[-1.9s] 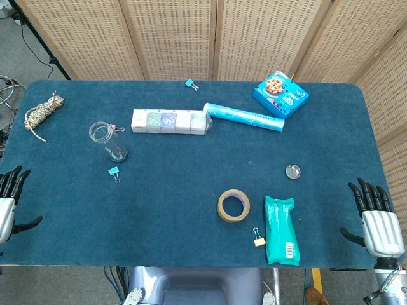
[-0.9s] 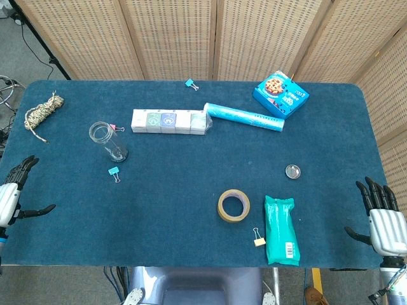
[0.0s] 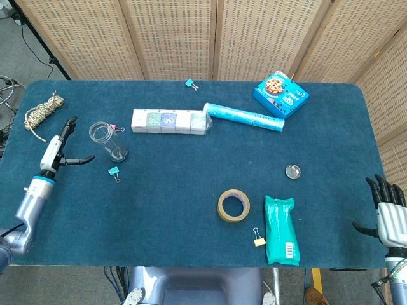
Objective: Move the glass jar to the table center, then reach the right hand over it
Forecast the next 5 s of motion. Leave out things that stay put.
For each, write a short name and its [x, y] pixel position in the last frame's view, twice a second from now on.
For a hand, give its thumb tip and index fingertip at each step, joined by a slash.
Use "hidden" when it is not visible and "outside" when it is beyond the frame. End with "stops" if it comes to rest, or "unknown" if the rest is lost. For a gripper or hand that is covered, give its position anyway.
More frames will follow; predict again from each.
clear glass jar: [109, 142] [109, 142] [111, 142] [113, 139] [131, 139] [181, 144] [196, 154] [195, 157] [192, 161] stops
left robot hand: [95, 156]/[75, 124] [115, 151]/[99, 119] [124, 149]/[112, 120] [123, 145]/[120, 125] [140, 145]/[141, 125] [191, 152]/[195, 134] [205, 162]/[209, 143] [204, 165]/[207, 142] [199, 168]/[199, 134] [178, 165]/[175, 130] [142, 158]/[135, 119]
right robot hand: [352, 222]/[367, 178] [354, 222]/[369, 179] [355, 222]/[369, 179] [355, 223]/[369, 179] [354, 223]/[369, 178] [358, 221]/[375, 177] [362, 221]/[380, 178] [362, 221]/[380, 177] [362, 220]/[380, 176] [358, 221]/[375, 177] [353, 222]/[367, 178]

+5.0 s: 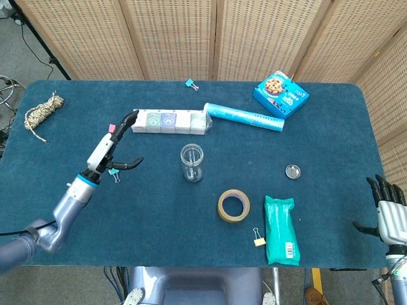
left robot hand: [142, 158]/[135, 119] [68, 171]/[57, 128] [43, 187]/[27, 144] [43, 189]/[27, 146] [45, 189]/[31, 146] [47, 189]/[33, 146] stops
right robot hand: [353, 222]/[367, 178] [340, 215]/[347, 170] [312, 200]/[305, 167] [298, 183]/[290, 161] [296, 178]/[287, 158] [294, 177]/[285, 159] [293, 175]/[285, 159] [292, 174]/[285, 160] [290, 174]/[285, 162] [288, 174]/[284, 162] [287, 167]/[284, 154]

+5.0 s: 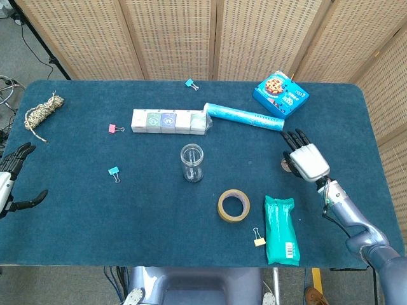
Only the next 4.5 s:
small round metal lid: [289, 165] [284, 151] [252, 138] [213, 147] [195, 150] [193, 151] [192, 153] stops
left robot hand: [48, 190]/[35, 146] [49, 187]/[37, 143] [51, 186]/[40, 142] [45, 187]/[31, 142] [42, 187]/[28, 142] [42, 187]/[28, 142] [41, 187]/[27, 142] [41, 187]/[27, 142] [41, 187]/[26, 142] [39, 193]/[26, 148]
right robot hand: [287, 167]/[284, 154] [283, 152]/[282, 139] [251, 138]/[247, 125] [211, 147]/[203, 135] [193, 151]/[183, 140] [191, 152]/[180, 141] [190, 154]/[178, 143] [191, 157]/[176, 143] [193, 156]/[177, 140] [251, 150]/[230, 114]

